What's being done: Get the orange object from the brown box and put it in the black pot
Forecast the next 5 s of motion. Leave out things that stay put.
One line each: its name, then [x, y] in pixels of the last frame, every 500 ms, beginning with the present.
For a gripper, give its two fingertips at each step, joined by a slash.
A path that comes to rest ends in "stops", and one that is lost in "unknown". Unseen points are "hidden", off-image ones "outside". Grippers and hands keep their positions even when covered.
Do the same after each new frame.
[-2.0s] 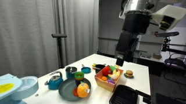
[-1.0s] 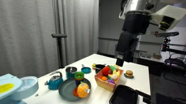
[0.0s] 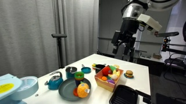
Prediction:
gripper: [125, 55]/[115, 54] [125, 51]/[114, 48] [125, 51]/[115, 49] [121, 50]/[111, 48] [117, 52]/[107, 51] [117, 60]/[108, 59] [117, 59]/[107, 59] [114, 63]/[105, 63] [113, 69]/[105, 70] [112, 70]/[106, 71] [110, 71]/[109, 71]

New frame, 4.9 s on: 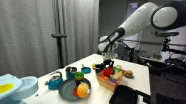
red plush fruit: [109, 72] [108, 72] [108, 72] [108, 72] [108, 72] [108, 71] [107, 67] [103, 62] [101, 59] [101, 64] [100, 67]
gripper: [111, 71]/[108, 71] [110, 69]/[110, 69] [110, 67]/[108, 67] [114, 68]/[107, 69] [114, 71]/[107, 72] [111, 71]/[108, 71] [110, 64]/[108, 65] [105, 55]/[104, 55] [102, 59]/[100, 59] [102, 63]/[100, 63] [104, 66]/[98, 66]

